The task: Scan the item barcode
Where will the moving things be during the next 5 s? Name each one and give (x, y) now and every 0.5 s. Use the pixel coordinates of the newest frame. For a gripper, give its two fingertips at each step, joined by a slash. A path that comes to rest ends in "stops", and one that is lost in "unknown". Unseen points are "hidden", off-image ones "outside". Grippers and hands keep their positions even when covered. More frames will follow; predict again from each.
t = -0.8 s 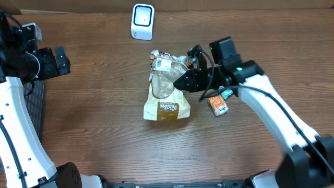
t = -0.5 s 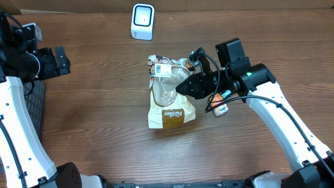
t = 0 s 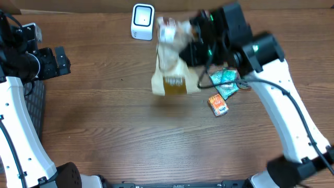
beige and brown snack pouch: (175, 57) (177, 7) (167, 12) (161, 17) (159, 34) (186, 67) (211, 86) (229, 93) stops
robot's right gripper: (182, 56)/(182, 56) outside (159, 12)/(159, 12) (157, 13)/(157, 13) (156, 23)/(156, 23) (185, 60)/(185, 60) (206, 69)/(206, 69) (231, 81)/(245, 83) (239, 66)/(266, 70) (249, 73)/(280, 75) (258, 51)/(294, 49)

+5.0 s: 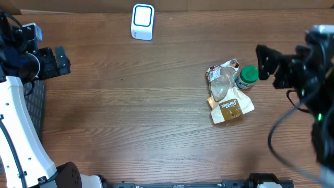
robot's left gripper: (38, 72)/(70, 62) (38, 72)/(70, 62) (38, 72)/(70, 62) (38, 72)/(70, 62) (38, 72)/(70, 62) (44, 71)/(77, 64) (57, 85)/(92, 83) (77, 99)/(107, 101) (86, 110)/(114, 111) stops
robot's right gripper: (258, 51)/(294, 49) (251, 88)/(285, 83) (238, 104)/(267, 99) (235, 107)/(262, 103) stops

